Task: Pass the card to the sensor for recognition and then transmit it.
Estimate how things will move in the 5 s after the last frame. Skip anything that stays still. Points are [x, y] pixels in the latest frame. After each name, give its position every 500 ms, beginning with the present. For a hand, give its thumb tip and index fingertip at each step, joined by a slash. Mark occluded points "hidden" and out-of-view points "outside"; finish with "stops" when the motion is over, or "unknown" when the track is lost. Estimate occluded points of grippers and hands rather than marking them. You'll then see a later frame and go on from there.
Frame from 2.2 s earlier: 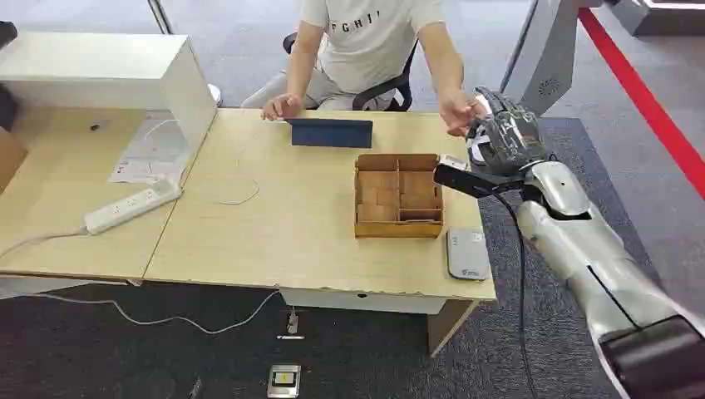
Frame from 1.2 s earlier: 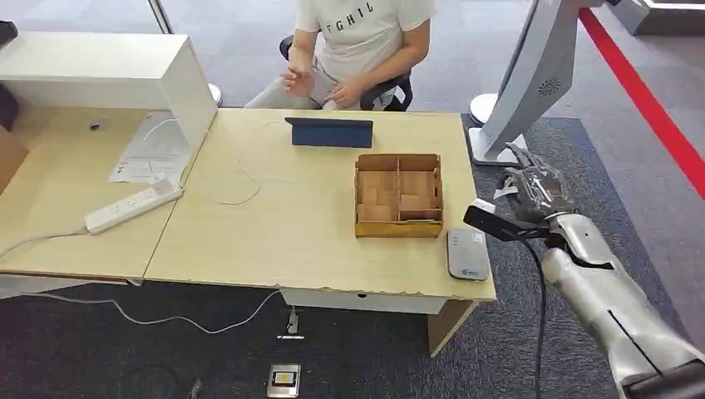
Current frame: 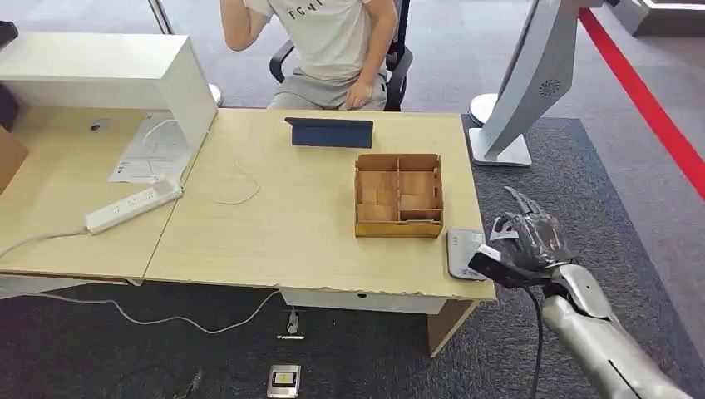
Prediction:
white ID card: [503, 234] [505, 245] [489, 256] [466, 246] [451, 226] [459, 229] [467, 242] [473, 255] [464, 238] [429, 183] [410, 155]
robot hand: [497, 230]/[504, 223] [499, 241]/[506, 234] [483, 252]/[490, 245] [460, 242]/[466, 235] [445, 223]/[451, 216] [454, 226]/[459, 219] [462, 239]/[467, 231] [467, 251]/[473, 244] [458, 235]/[464, 228] [420, 180]/[427, 173] [401, 153]/[408, 144]
human hand on the right: [348, 97]/[346, 108] [354, 95]/[354, 107] [348, 93]/[343, 106] [345, 92]/[338, 105] [346, 91]/[338, 104] [345, 94]/[342, 106] [344, 96]/[342, 108] [343, 98]/[341, 109] [341, 98]/[340, 109] [346, 94]/[344, 106] [363, 83]/[369, 95]

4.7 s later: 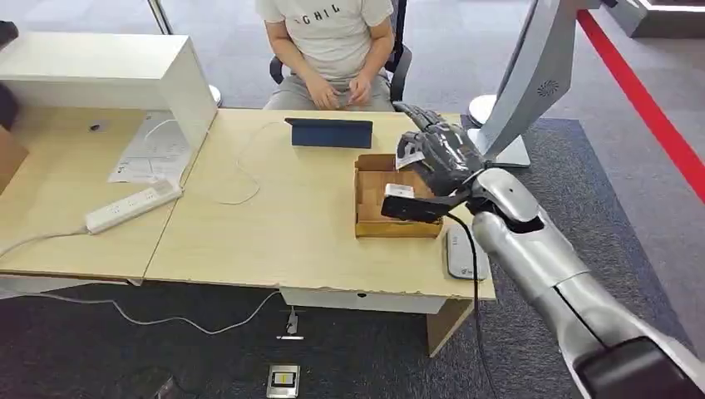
white ID card: [410, 159] [411, 153] [411, 138] [408, 135] [405, 132] [402, 130] stops
robot hand: [400, 155]/[408, 148] [402, 151]/[408, 142] [405, 139]/[404, 127] [420, 140]/[414, 122] [434, 140]/[423, 117] [449, 145]/[435, 117] [465, 166]/[454, 137] [464, 182]/[455, 152] [451, 194]/[443, 165] [438, 207]/[432, 178] [430, 211]/[425, 182]
human hand on the left: [339, 94]/[337, 107] [337, 101]/[334, 111] [328, 105]/[324, 114] [333, 103]/[329, 112] [337, 102]/[333, 111] stops
human hand on the right: [352, 89]/[349, 103] [370, 78]/[382, 89] [398, 118]/[388, 127] [398, 118]/[393, 128] [399, 118]/[399, 128] [399, 118]/[403, 129] [392, 119]/[401, 131] [389, 121]/[400, 133] [388, 124]/[400, 137] stops

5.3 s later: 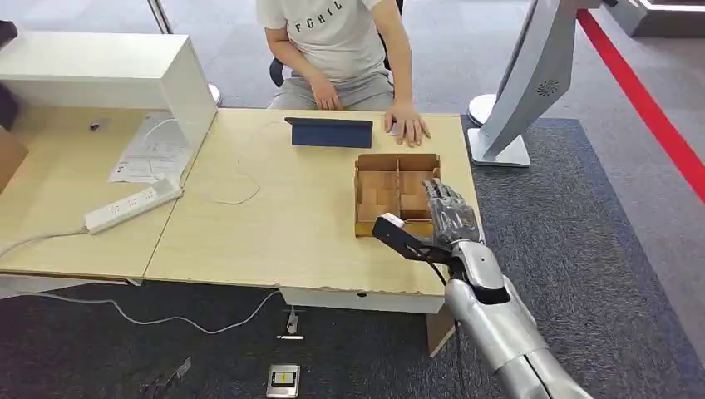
robot's right hand: [435, 203] [440, 204] [443, 207] [432, 211] [441, 218] [449, 219] [442, 212] [442, 219] [438, 211] [438, 216] [434, 208]

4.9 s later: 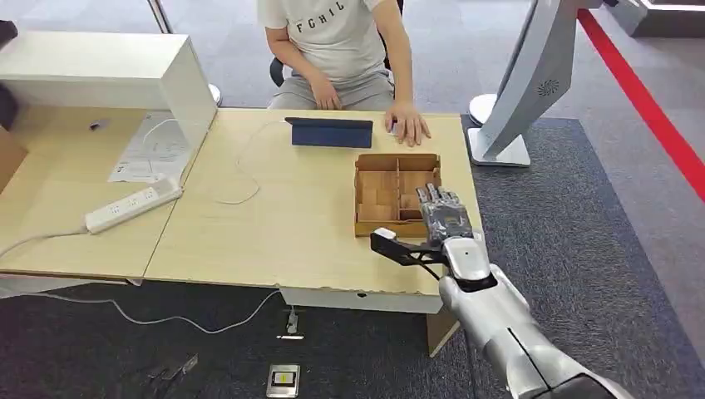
beige card: [420, 222] [420, 222] [420, 222] [420, 224] [420, 227] [420, 226] [414, 180] [404, 143] [395, 134] [397, 137] hidden
wooden organizer box: [399, 195] [399, 195] [399, 195] [401, 200] [403, 205] stops
robot hand: [422, 218]/[418, 190] [420, 218]/[414, 191] [419, 225]/[413, 195] [417, 227]/[416, 207] [415, 229]/[419, 218] [416, 229]/[420, 218] [415, 179]/[416, 165] [404, 140]/[402, 125] [395, 130]/[392, 113] [396, 131]/[392, 112] [432, 132]/[421, 104]
human hand on the right: [388, 129]/[400, 142] [388, 129]/[400, 142] [388, 129]/[400, 142] [388, 129]/[400, 142] [388, 129]/[400, 142] [388, 129]/[400, 142] [388, 129]/[399, 141] [381, 113]/[391, 124] [379, 103]/[381, 112] [395, 114]/[388, 124] [399, 99]/[405, 113]

